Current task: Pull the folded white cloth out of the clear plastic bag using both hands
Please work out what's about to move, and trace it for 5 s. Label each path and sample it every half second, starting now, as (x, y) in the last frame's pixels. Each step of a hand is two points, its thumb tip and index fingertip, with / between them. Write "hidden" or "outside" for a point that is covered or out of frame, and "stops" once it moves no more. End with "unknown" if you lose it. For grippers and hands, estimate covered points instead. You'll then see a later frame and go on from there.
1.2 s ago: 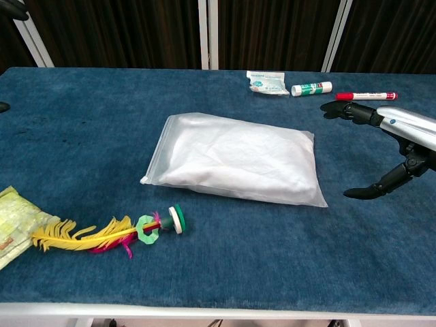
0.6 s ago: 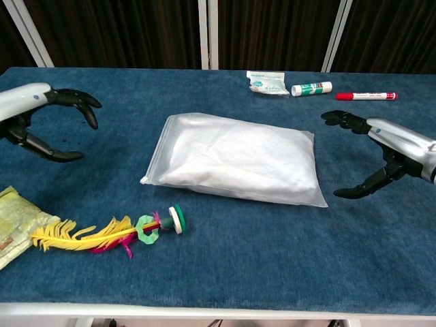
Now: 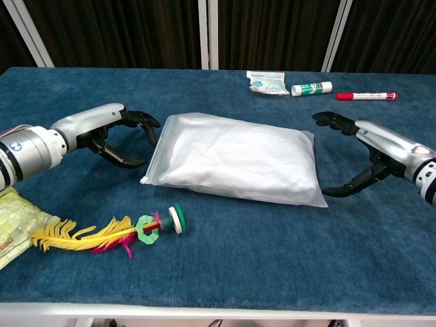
clear plastic bag: (236, 159) (236, 159) (244, 158) (250, 156) (247, 155) (243, 156) (240, 157) (238, 156) (246, 151) (285, 143) (323, 140)
folded white cloth: (240, 159) (240, 158) (247, 158) (252, 156) (249, 155) (245, 156) (242, 157) (240, 156) (234, 148) (199, 133) (157, 126)
left robot hand: (146, 161)/(155, 144) (157, 173)/(178, 140) (171, 167)/(191, 139) (182, 159)/(197, 138) (179, 155)/(190, 139) (174, 153)/(184, 141) (171, 154)/(180, 142) (169, 155)/(178, 142) (161, 147)/(167, 136) (125, 126)/(129, 115) (83, 112)/(89, 100)
right robot hand: (322, 191)/(313, 117) (320, 192)/(310, 119) (320, 192)/(306, 119) (322, 190)/(307, 116) (340, 161)/(320, 98) (341, 144)/(319, 102) (325, 143)/(308, 122) (315, 142)/(308, 133) (322, 131)/(319, 123) (364, 118)/(360, 110) (403, 112)/(400, 104)

